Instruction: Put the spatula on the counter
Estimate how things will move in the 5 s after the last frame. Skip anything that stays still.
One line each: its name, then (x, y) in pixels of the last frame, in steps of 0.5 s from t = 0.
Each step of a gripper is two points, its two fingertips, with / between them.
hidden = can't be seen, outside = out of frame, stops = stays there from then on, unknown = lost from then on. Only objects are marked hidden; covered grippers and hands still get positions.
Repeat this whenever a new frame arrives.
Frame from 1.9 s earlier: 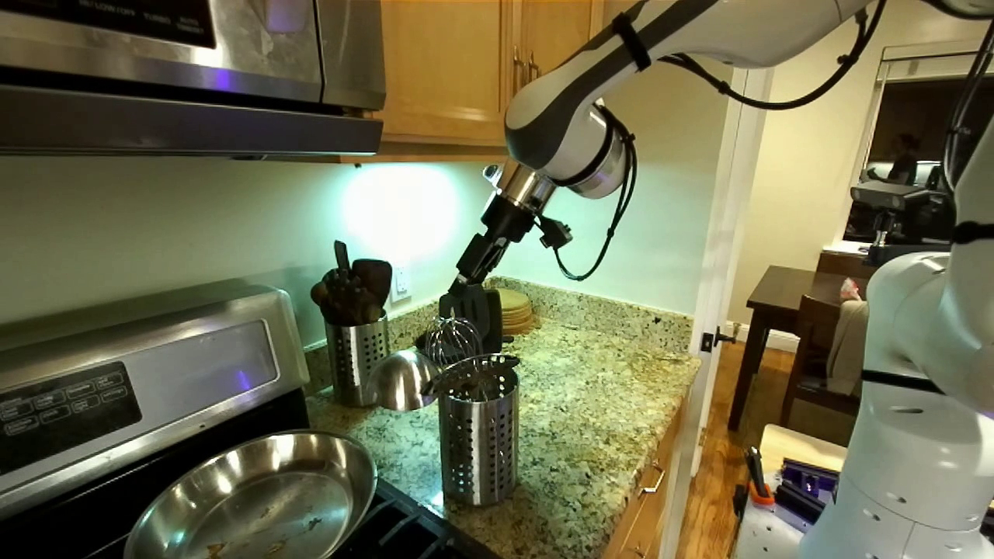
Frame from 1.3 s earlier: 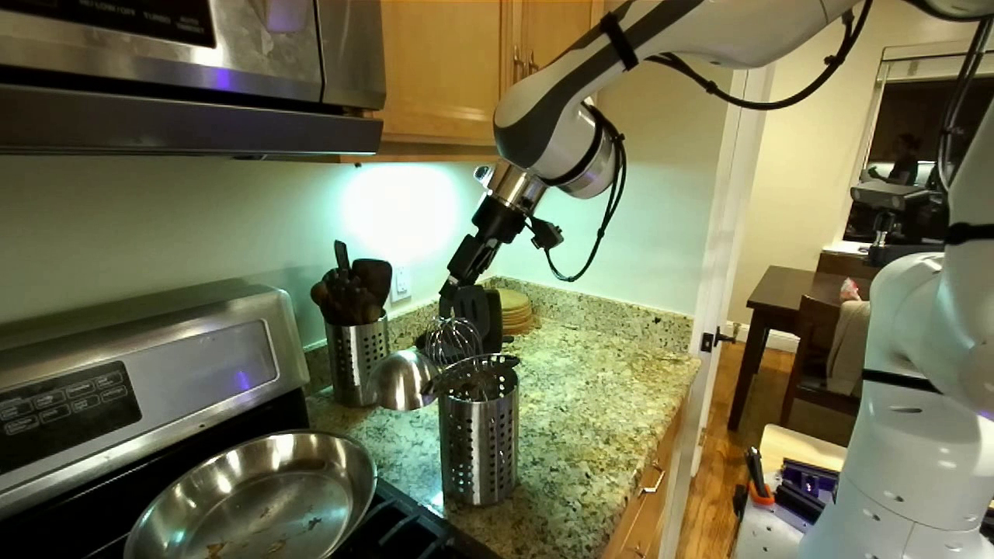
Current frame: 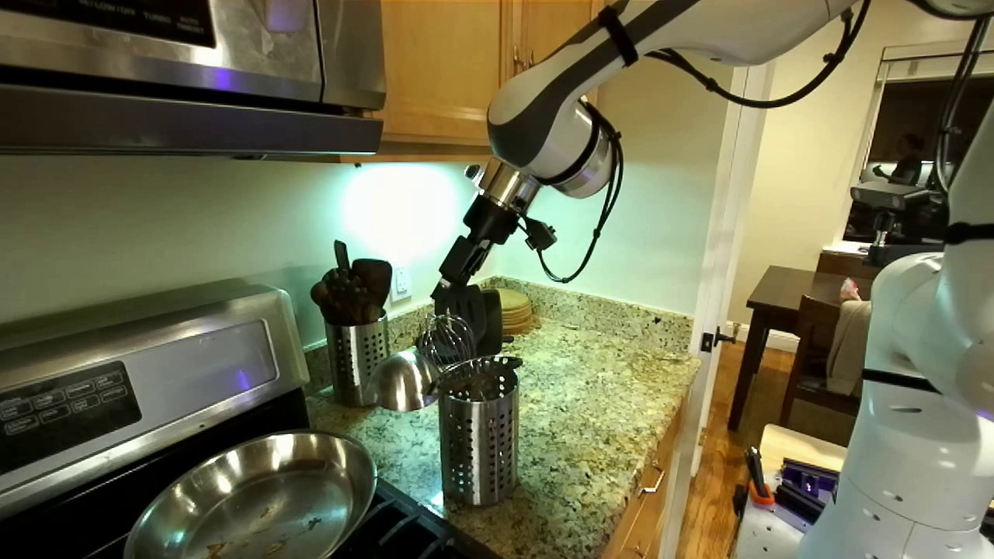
black slotted spatula: (480, 366) (479, 368) (478, 368) (478, 368) (478, 368) (478, 368) (477, 369) (474, 371) (471, 372) (464, 374) (457, 373)
steel ladle: (426, 401) (426, 405) (426, 405) (426, 405) (426, 405) (426, 405) (426, 407) (426, 410) (427, 413) (433, 420) (443, 422)
gripper: (456, 291)/(440, 300) (447, 292)/(432, 302) (449, 292)/(434, 303) (452, 279)/(435, 289) (458, 269)/(434, 276) (463, 283)/(437, 287) (463, 292)/(439, 297) (461, 302)/(438, 307) (456, 315)/(435, 320) (447, 322)/(433, 325) (438, 322)/(435, 322)

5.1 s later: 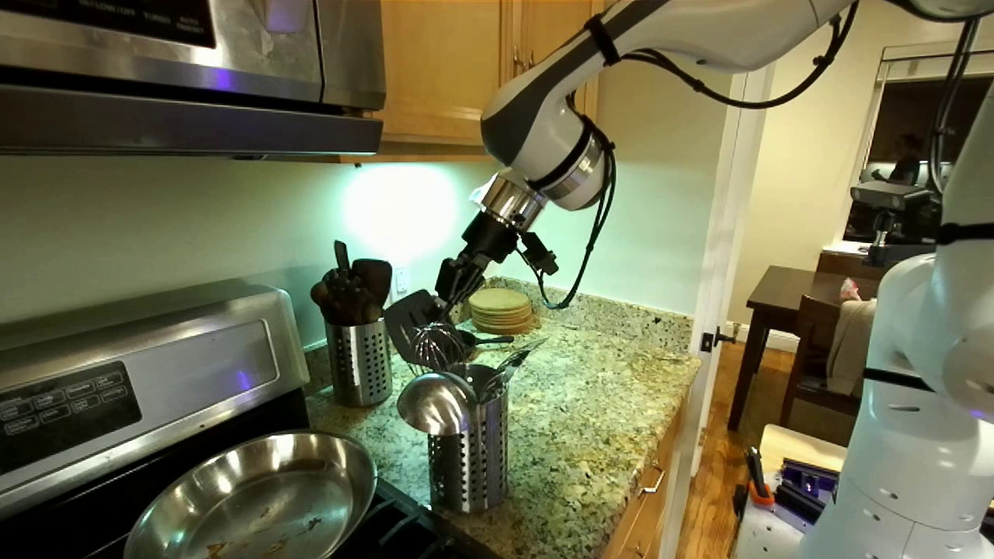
black slotted spatula: (455, 373) (454, 370) (450, 365) (447, 359) (444, 345) (447, 289) (450, 234) (473, 200) (497, 270) (523, 371) (532, 429)
steel ladle: (446, 422) (452, 424) (459, 426) (467, 427) stops
gripper: (437, 321)/(435, 321) (437, 321)/(435, 321) (443, 322)/(441, 322) (450, 320)/(448, 320) (454, 288)/(453, 287) (457, 246)/(455, 246) (462, 186)/(460, 185) (478, 138)/(476, 137) (502, 203)/(500, 202) (516, 322)/(514, 322) (512, 364)/(510, 364)

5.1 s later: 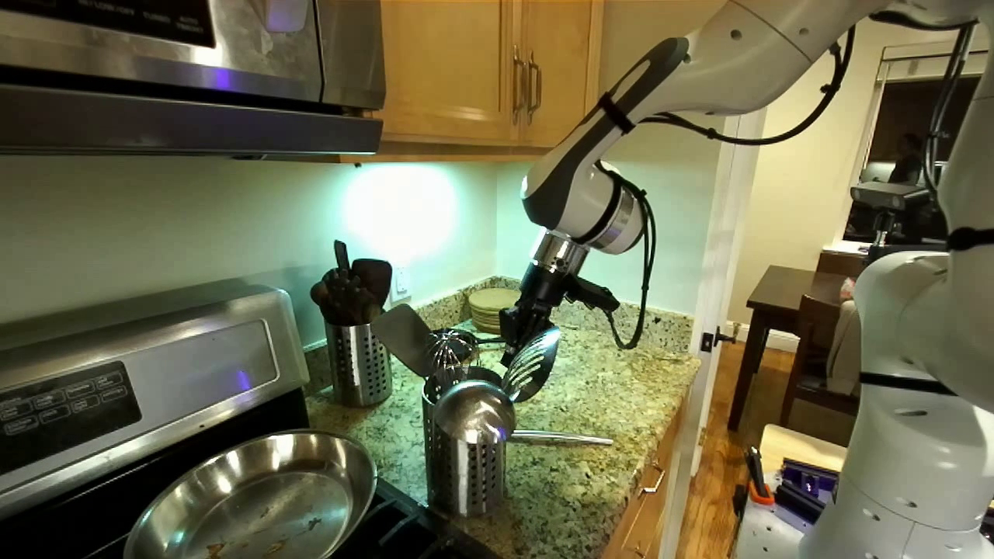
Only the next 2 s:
gripper: (511, 365)/(508, 365) (508, 363)/(506, 363) (539, 350)/(523, 354) (560, 328)/(532, 342) (563, 319)/(534, 334)

